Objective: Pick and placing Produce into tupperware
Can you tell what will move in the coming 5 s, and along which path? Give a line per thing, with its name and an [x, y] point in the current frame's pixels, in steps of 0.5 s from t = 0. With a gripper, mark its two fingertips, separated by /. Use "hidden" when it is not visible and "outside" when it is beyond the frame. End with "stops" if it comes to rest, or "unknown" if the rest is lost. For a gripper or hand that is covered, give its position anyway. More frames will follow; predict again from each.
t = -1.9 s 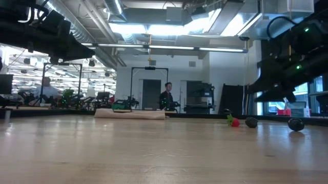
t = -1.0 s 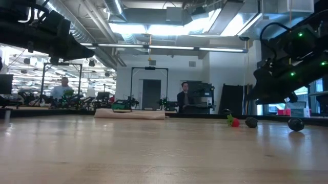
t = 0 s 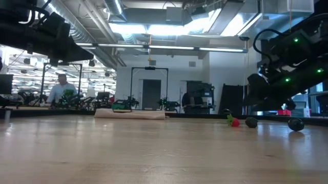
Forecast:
dark blackberry: hidden hidden hidden hidden hidden hidden hidden hidden hidden [210, 86] [154, 33]
robot's right gripper: [241, 107]/[252, 111] [243, 112]/[255, 116] [248, 123]/[260, 125] [247, 123]/[258, 125] [248, 126]/[259, 125] [251, 127]/[261, 127] [256, 130]/[263, 129] [260, 130]/[262, 130] [255, 126]/[257, 127] [204, 87]/[205, 88] [154, 33]/[154, 34]

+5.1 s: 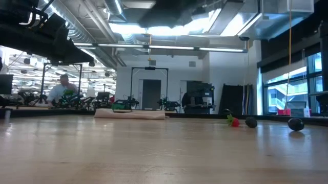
dark blackberry: [142, 22] [85, 11] [73, 98] [73, 108] [74, 118] [74, 126] stops
robot's left gripper: [93, 60]/[93, 60] [92, 61]/[93, 60] [94, 60]/[95, 58] [94, 61]/[95, 58] [94, 61]/[95, 58] [96, 50]/[97, 47] [97, 44]/[97, 42] [98, 38]/[97, 28] [98, 26]/[89, 6] [102, 35]/[92, 22] [104, 45]/[89, 32]
robot's right gripper: [140, 25]/[140, 27] [84, 13]/[84, 16] [74, 99]/[74, 99] [70, 111]/[71, 113] [72, 109]/[75, 113] [111, 4]/[110, 20] [166, 3]/[164, 18] [230, 8]/[226, 23] [238, 17]/[235, 30] [236, 22]/[235, 33] [236, 22]/[235, 33]

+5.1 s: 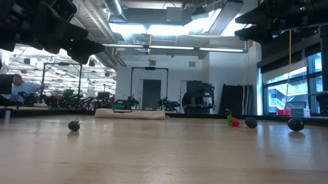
robot's left gripper: [105, 48]/[89, 35] [114, 65]/[98, 54] [123, 79]/[108, 69] [112, 117]/[95, 115] [92, 129]/[76, 130] [87, 136]/[73, 138] [85, 138]/[71, 141] [82, 139]/[67, 143] [81, 140]/[71, 143] [80, 141]/[74, 143] [82, 139]/[80, 139]

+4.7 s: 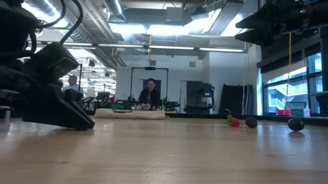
robot's left gripper: [80, 140]/[77, 142] [84, 130]/[83, 130] [92, 74]/[90, 72] [35, 36]/[32, 32] outside outside outside outside [90, 12]/[88, 7] [102, 32]/[101, 29] [103, 33]/[102, 32]
robot's right gripper: [236, 27]/[236, 37] [236, 27]/[236, 37] [236, 25]/[236, 36] [236, 25]/[236, 35] [236, 25]/[236, 36] [234, 31]/[236, 39] [234, 31]/[236, 40] [234, 15]/[236, 27] [225, 26]/[228, 35] [216, 55]/[217, 57] [233, 95]/[226, 94]

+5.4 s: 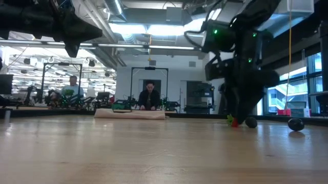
red strawberry: [234, 122] [234, 122] [234, 122] [233, 122] [213, 104] [164, 61] [135, 69] [119, 110] [121, 120] stops
robot's left gripper: [102, 34]/[102, 33] [103, 35]/[102, 32] [103, 36]/[102, 31] [103, 36]/[102, 30] [103, 37]/[102, 30] [103, 37]/[102, 31] [104, 23]/[103, 19] [104, 23]/[103, 20] [104, 25]/[103, 19] [105, 27]/[103, 18] [105, 31]/[103, 18]
robot's right gripper: [238, 125]/[230, 123] [237, 130]/[231, 128] [241, 131]/[236, 129] [237, 130]/[233, 129] [234, 127]/[231, 126] [168, 69]/[168, 71] [120, 63]/[121, 65] [121, 114]/[122, 114] [120, 119]/[122, 120] [131, 74]/[135, 78] [172, 27]/[176, 32]

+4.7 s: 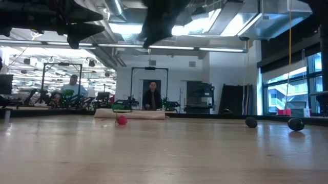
robot's left gripper: [105, 28]/[103, 18] [105, 32]/[102, 19] [105, 32]/[103, 19] [105, 35]/[103, 16] [107, 47]/[107, 31] [122, 65]/[125, 53] [129, 95]/[132, 91] [122, 116]/[125, 117] [122, 122]/[126, 123] stops
robot's right gripper: [141, 40]/[146, 47] [193, 22]/[198, 28] [229, 19]/[231, 30] [246, 33]/[244, 44] [251, 30]/[249, 42] [251, 31]/[249, 43] [251, 31]/[249, 43] [251, 33]/[249, 45] stops

